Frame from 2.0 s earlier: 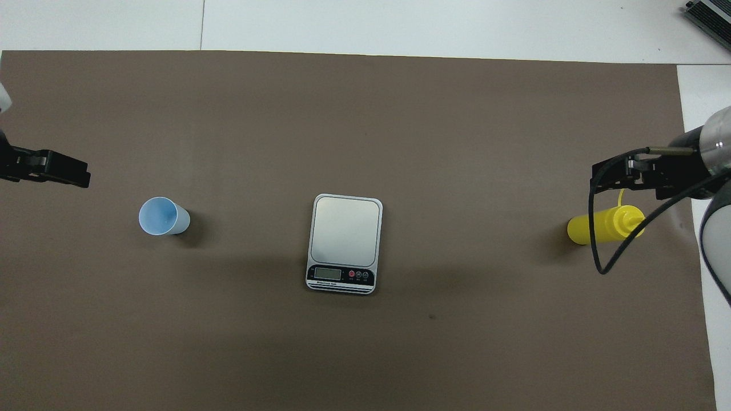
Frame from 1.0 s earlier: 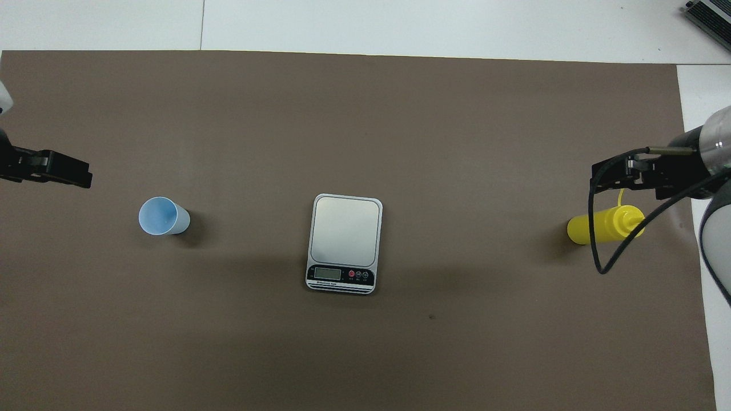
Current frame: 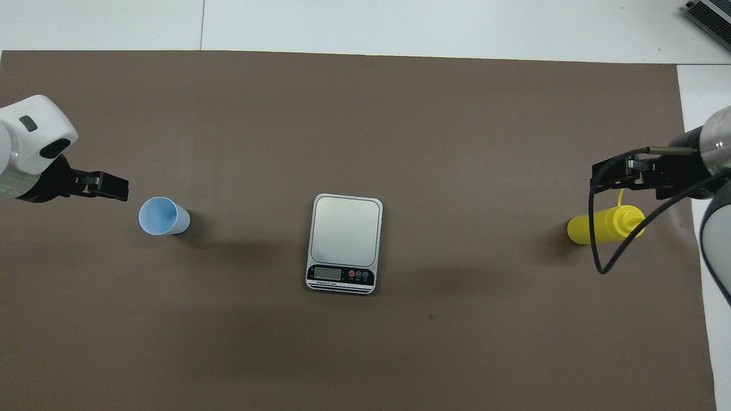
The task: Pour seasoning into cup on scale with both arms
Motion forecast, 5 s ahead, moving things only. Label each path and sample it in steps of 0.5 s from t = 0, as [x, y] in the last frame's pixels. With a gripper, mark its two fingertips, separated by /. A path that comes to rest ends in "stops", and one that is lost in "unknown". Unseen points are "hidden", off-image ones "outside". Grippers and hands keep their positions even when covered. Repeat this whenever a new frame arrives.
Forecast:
light blue cup: [163, 216] [163, 216] [163, 216] [163, 216] [160, 208] [174, 191] [238, 192] [321, 213] [344, 222] stops
robot's left gripper: [120, 192]/[66, 189] [146, 208]/[99, 211] [156, 217]/[113, 224] [159, 217]/[130, 223] [147, 215]/[146, 215] [143, 188]/[141, 188] [238, 199]/[237, 199] [313, 216]/[311, 216] [327, 221]/[326, 221] [328, 225]/[327, 226] [326, 227]/[324, 227]

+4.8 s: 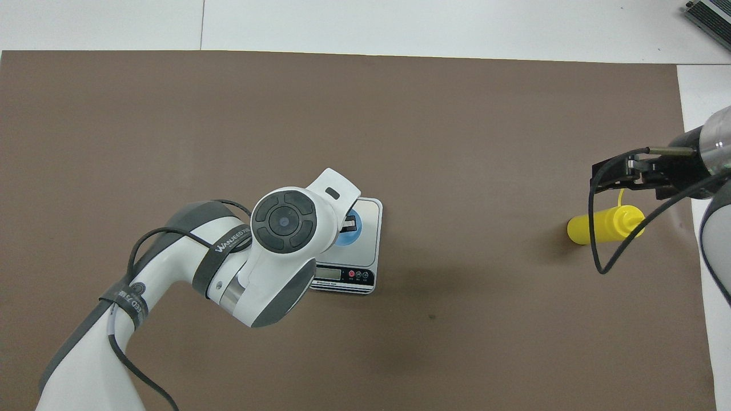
yellow squeeze bottle: [605, 225] [605, 225] [605, 225] [605, 225] [605, 225] [605, 225] [605, 225] [605, 225] [605, 225] [602, 233] [583, 202]
robot's left gripper: [326, 225]/[324, 225] [335, 224]/[315, 227] [303, 199]/[255, 204] [188, 187]/[133, 184] [116, 186]/[59, 179] [80, 182]/[12, 174] [75, 183]/[9, 177] [79, 184]/[14, 180] stops
robot's right gripper: [657, 192]/[594, 186] [657, 192]/[594, 186] [657, 192]/[594, 186] [657, 192]/[594, 186] [669, 193]/[607, 186] [715, 198]/[660, 171] [715, 205]/[679, 169] [662, 216]/[638, 180] [617, 241]/[597, 204] [600, 248]/[588, 221] [581, 222]/[573, 194]

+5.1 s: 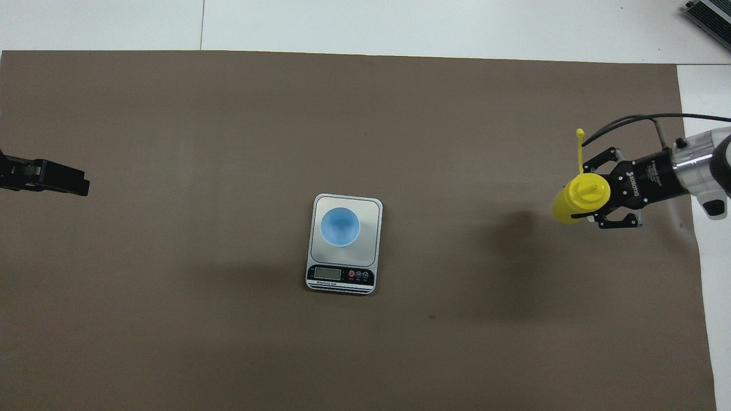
yellow squeeze bottle: [580, 198] [497, 177] [425, 190] [409, 191] [408, 187] [411, 185] [413, 183] [419, 186] [454, 183] [500, 179] [537, 194]
robot's right gripper: [573, 216]/[566, 189] [506, 200]/[504, 173] [447, 203]/[446, 176] [410, 206]/[402, 181] [411, 200]/[398, 176] [416, 197]/[401, 175] [418, 195]/[402, 174] [419, 202]/[404, 180] [466, 200]/[460, 172] [522, 196]/[516, 167] [549, 214]/[542, 186]

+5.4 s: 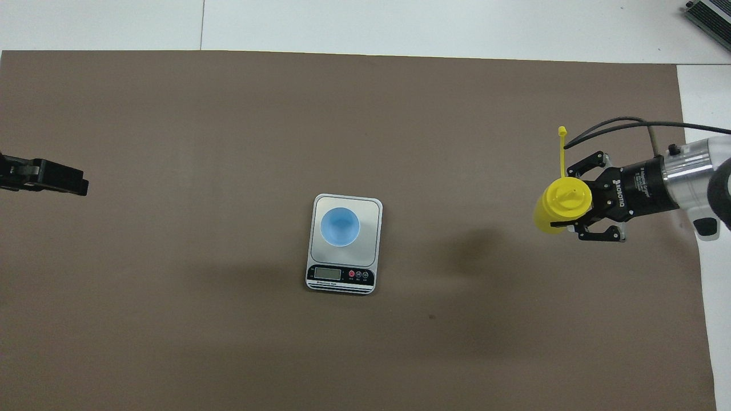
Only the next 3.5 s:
yellow squeeze bottle: [563, 204] [570, 222] stops
robot's right gripper: [551, 223]/[547, 195] [562, 239]/[556, 214] [563, 247]/[555, 216] [606, 242]/[591, 198] [643, 223]/[606, 187] [631, 198]/[575, 182] [653, 192]/[590, 181] [652, 195]/[589, 185]

